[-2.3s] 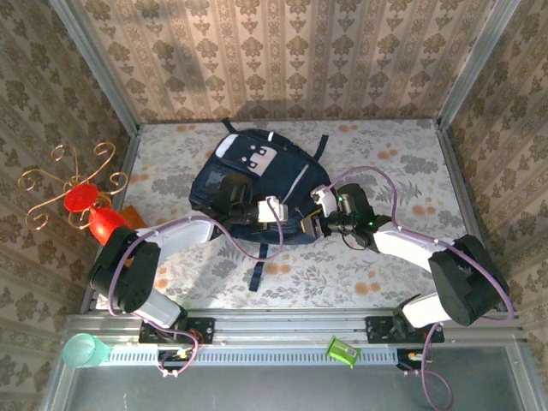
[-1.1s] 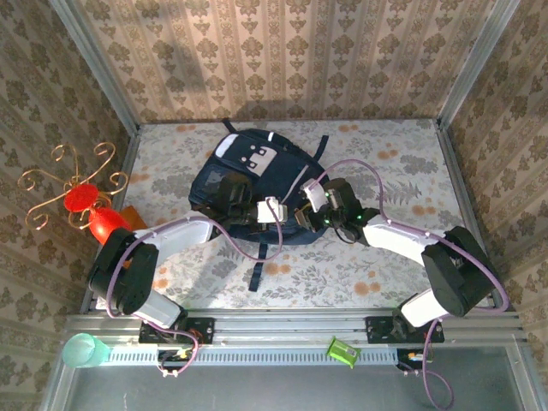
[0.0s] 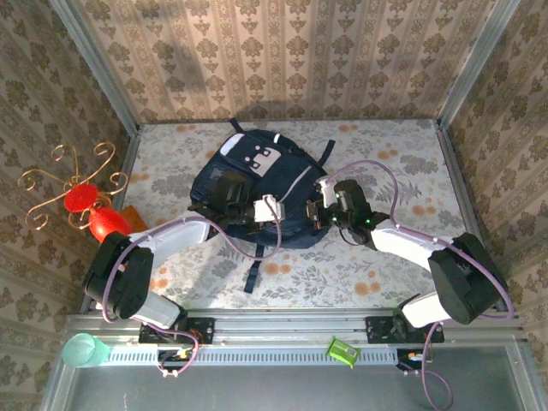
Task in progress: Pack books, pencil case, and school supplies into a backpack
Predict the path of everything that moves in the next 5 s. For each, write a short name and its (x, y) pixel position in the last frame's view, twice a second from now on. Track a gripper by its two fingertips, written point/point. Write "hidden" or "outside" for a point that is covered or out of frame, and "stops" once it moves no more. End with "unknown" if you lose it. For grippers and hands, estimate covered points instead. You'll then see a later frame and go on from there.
navy blue backpack: (262, 190) (265, 193) (265, 194) (269, 194) (270, 195) (271, 196) (271, 197) (270, 198) stops
left gripper: (277, 219)/(276, 224) (283, 224)/(282, 234) (292, 222)/(289, 228) (281, 217)/(280, 222) (285, 217)/(283, 224) (286, 216)/(285, 223) (282, 214)/(280, 220) (275, 215)/(274, 220) stops
right gripper: (308, 205)/(308, 210) (300, 211)/(299, 215) (301, 212)/(300, 216) (313, 206)/(312, 211) (304, 210)/(303, 214) (299, 212)/(298, 216) (303, 210)/(302, 214) (307, 208)/(306, 213) (302, 209)/(302, 213) (298, 210)/(298, 214) (295, 209)/(296, 213)

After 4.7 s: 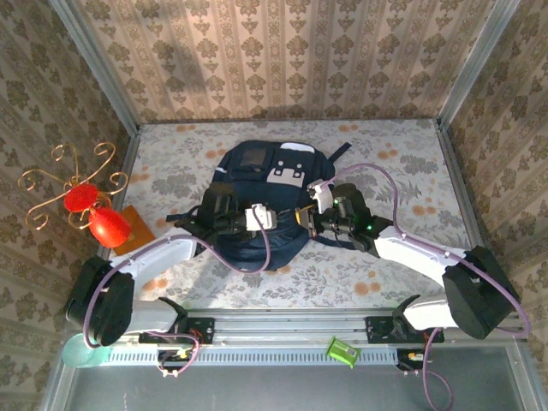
left gripper: (277, 216)/(277, 219) (276, 214)/(276, 218) (275, 213)/(275, 217) (279, 213)/(279, 219) (303, 206)/(302, 226) (264, 183)/(272, 197) (227, 179)/(246, 188) (193, 181)/(223, 186) (159, 182)/(200, 185) (167, 189)/(203, 196) (170, 193)/(204, 200)
right gripper: (296, 210)/(296, 214) (295, 208)/(295, 213) (299, 207)/(300, 211) (323, 202)/(323, 208) (342, 190)/(340, 202) (309, 194)/(312, 208) (321, 195)/(338, 207) (347, 195)/(379, 204) (373, 196)/(420, 201) (371, 194)/(415, 199) (369, 191)/(412, 195)

